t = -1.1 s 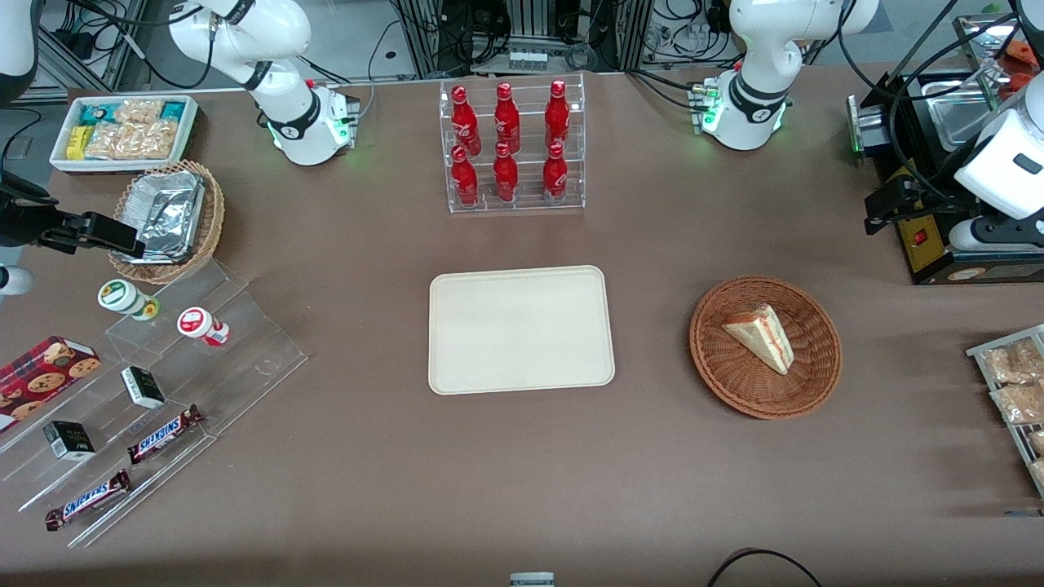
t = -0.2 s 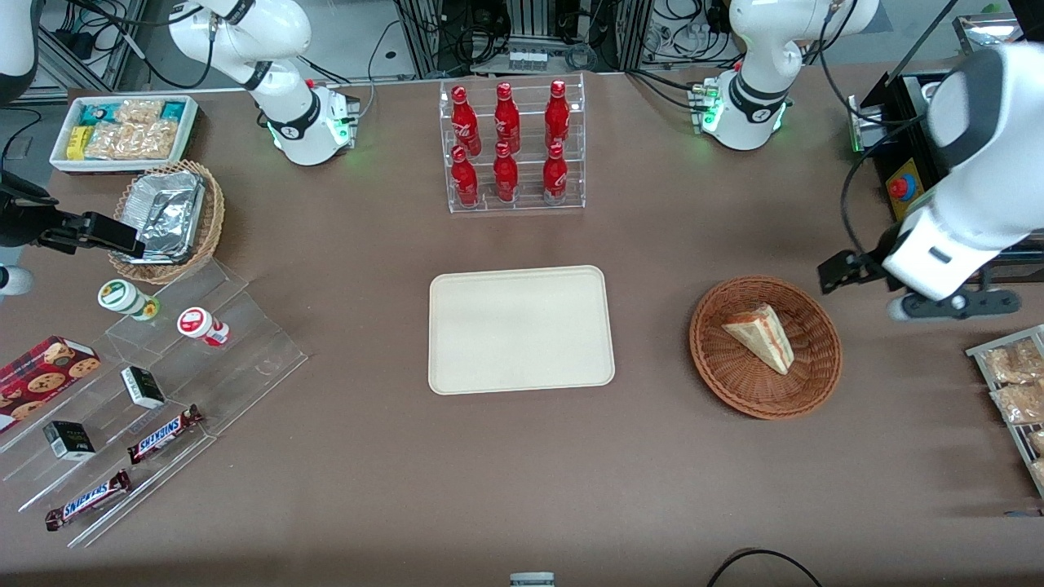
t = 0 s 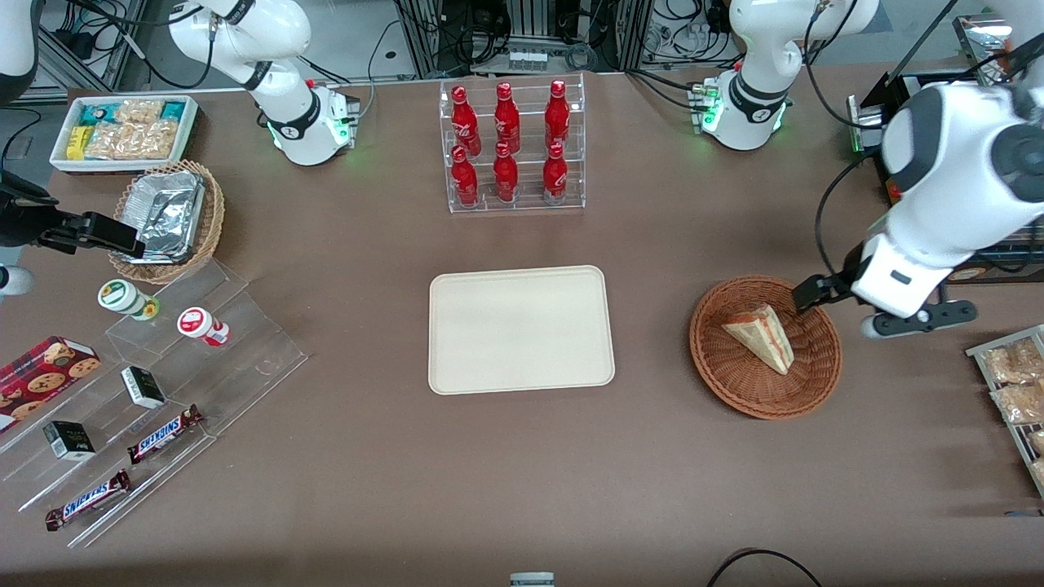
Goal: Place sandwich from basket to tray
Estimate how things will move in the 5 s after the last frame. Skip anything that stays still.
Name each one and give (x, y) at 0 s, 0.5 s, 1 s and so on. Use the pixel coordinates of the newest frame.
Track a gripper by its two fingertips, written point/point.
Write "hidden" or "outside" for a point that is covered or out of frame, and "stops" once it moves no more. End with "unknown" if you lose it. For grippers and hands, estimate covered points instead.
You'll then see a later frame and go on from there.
triangular sandwich: (762, 338) (762, 338) (762, 338) (762, 338) (762, 340) (762, 342) (746, 328) (674, 317) (590, 323) (516, 332) (511, 331)
gripper: (798, 310)/(853, 300) (767, 329)/(806, 307) (757, 328)/(788, 303) (746, 333)/(775, 309) (745, 336)/(772, 312) (754, 333)/(764, 324) (747, 314)/(756, 309) (668, 291)/(679, 288) (561, 290)/(573, 289) (504, 307)/(515, 307) (503, 312)/(513, 312)

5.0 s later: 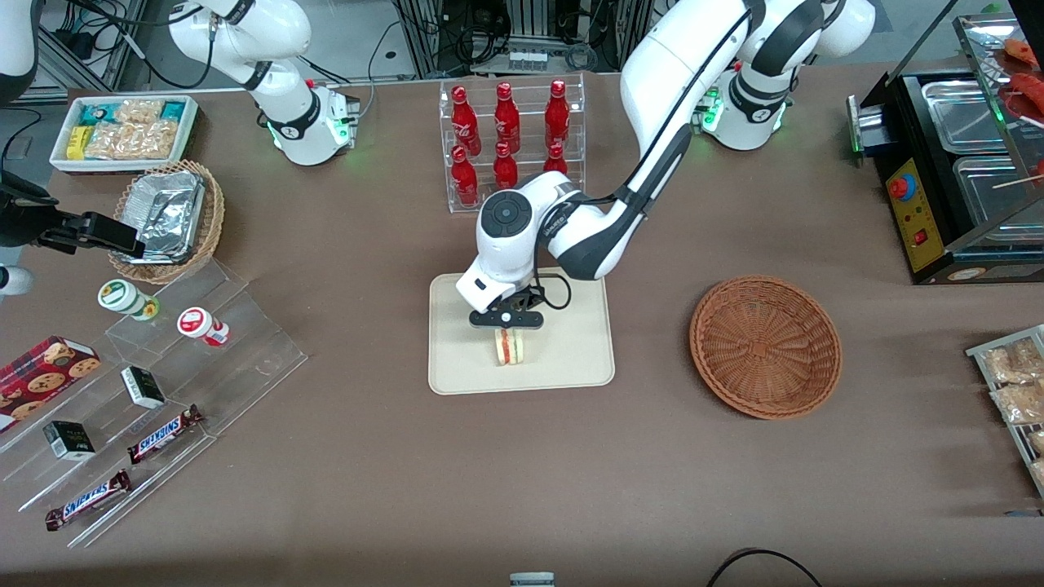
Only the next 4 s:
gripper: (503, 312)/(513, 312) (508, 312)/(516, 313) (492, 313)/(529, 314) (505, 315)/(555, 307) (606, 287)/(662, 273) (747, 239)/(810, 230) (847, 240)/(912, 234) (851, 250)/(920, 250) (832, 242)/(903, 245)

